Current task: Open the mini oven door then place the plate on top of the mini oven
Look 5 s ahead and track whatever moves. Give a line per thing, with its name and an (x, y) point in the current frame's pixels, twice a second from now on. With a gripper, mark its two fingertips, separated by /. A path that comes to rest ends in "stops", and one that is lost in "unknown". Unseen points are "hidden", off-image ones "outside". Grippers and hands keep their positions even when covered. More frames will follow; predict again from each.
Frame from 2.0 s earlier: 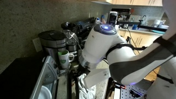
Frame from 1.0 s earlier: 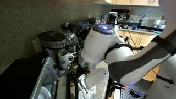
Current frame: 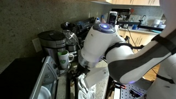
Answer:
glass mini oven door with black handle: (64, 92) (65, 92) (66, 92) (67, 92) (70, 92) (72, 93) stops
white plate: (38, 97) (38, 97) (38, 97) (39, 97) (41, 98) (43, 98) stops
black and silver mini oven: (29, 84) (29, 84) (29, 84) (30, 84) (31, 84) (33, 84) stops
gripper: (84, 74)/(72, 80) (83, 71)/(73, 78) (83, 72)/(75, 79) (84, 72)/(77, 80) (86, 74)/(80, 83) (86, 74)/(82, 83) (82, 72)/(82, 82) (80, 73)/(83, 82) (81, 72)/(83, 81) stops

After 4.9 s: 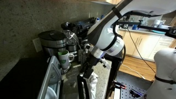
white plate: (43, 98) (43, 98) (43, 98) (43, 98) (43, 98) (43, 98) (43, 98) (43, 98) (49, 98) (61, 95) (73, 92)
gripper: (81, 72)/(82, 81) (85, 69)/(86, 76) (84, 62)/(85, 67) (78, 68)/(74, 73) (68, 82)/(59, 87) (61, 90)/(50, 95) (59, 92)/(49, 97) (50, 95)/(47, 97) (55, 95)/(54, 95) (70, 85)/(69, 85) (78, 79)/(78, 80)

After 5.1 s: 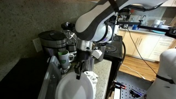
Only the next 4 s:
white plate: (75, 91) (76, 82) (72, 73) (52, 67) (29, 81) (25, 84) (24, 85) stops
gripper: (78, 78)/(78, 78) (78, 67)/(78, 68) (77, 55)/(77, 55) (64, 49)/(64, 49) (49, 67)/(48, 67) (48, 69)/(40, 70) (58, 62)/(45, 63) (65, 55)/(56, 60) (74, 47)/(67, 52)

